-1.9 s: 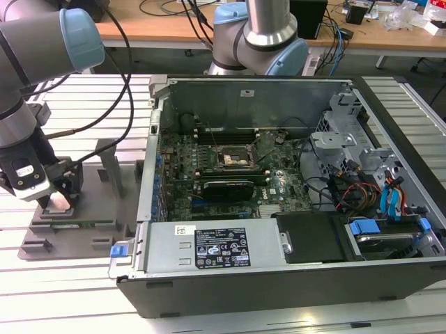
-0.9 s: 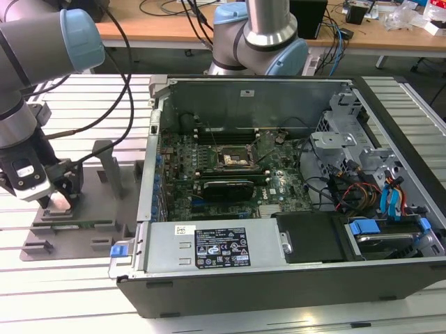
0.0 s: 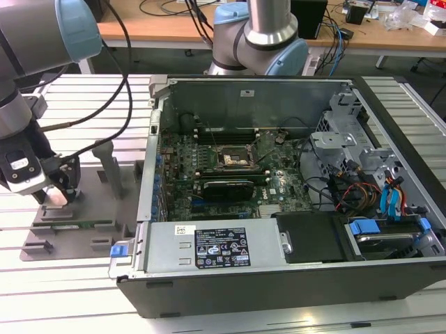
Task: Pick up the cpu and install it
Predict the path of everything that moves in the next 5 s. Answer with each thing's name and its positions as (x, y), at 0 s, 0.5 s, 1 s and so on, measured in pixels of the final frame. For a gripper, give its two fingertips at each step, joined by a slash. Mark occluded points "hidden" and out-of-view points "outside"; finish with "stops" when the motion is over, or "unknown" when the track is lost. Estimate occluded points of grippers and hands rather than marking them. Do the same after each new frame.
silver square CPU: (55, 199) (53, 196) (49, 190) (46, 184) (43, 181) (41, 177) (38, 173) (36, 170) (33, 166) (30, 161) (27, 157)
gripper: (70, 202)/(45, 204) (69, 200)/(43, 201) (67, 195)/(41, 196) (63, 188)/(37, 190) (61, 185)/(34, 186) (59, 181)/(32, 183) (56, 177)/(29, 179) (54, 174)/(26, 175) (52, 170)/(23, 172) (48, 164)/(18, 166) (45, 160)/(15, 161)

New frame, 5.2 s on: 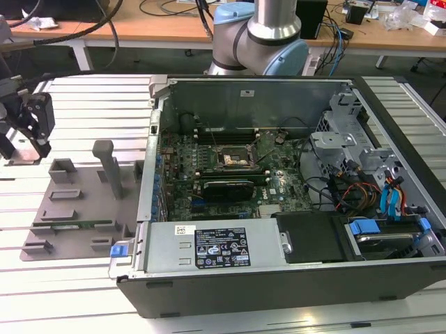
silver square CPU: (25, 154) (20, 147) (15, 141) (9, 132) hidden hidden hidden hidden hidden hidden hidden
gripper: (44, 158)/(13, 159) (40, 153)/(9, 154) (36, 146)/(4, 147) (31, 139)/outside (26, 130)/outside (19, 120)/outside (13, 112)/outside (8, 104)/outside (2, 94)/outside outside outside

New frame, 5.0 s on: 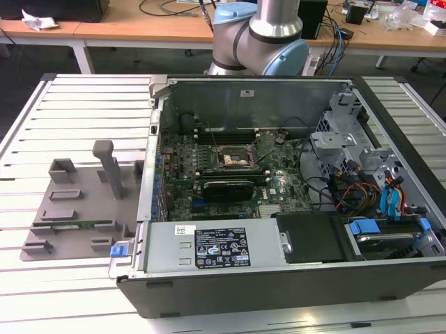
silver square CPU: hidden hidden hidden hidden hidden hidden hidden (59, 74) (67, 79) (81, 86) (96, 93)
gripper: outside outside outside outside outside (26, 56)/outside (59, 70)/(21, 70) (77, 80)/(41, 80) (90, 88)/(55, 88) (100, 94)/(66, 94) (116, 102)/(83, 102)

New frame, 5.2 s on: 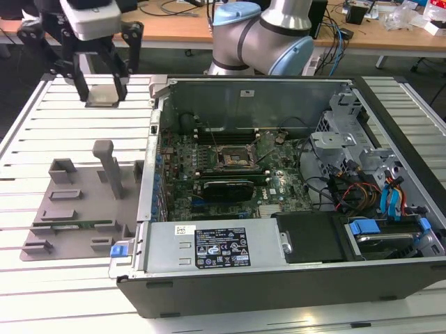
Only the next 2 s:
silver square CPU: (102, 96) (130, 101) (158, 107) (186, 112) (208, 116)
gripper: (121, 104)/(89, 104) (153, 111)/(123, 111) (176, 115)/(147, 115) (201, 119)/(174, 119) (226, 124)/(201, 124)

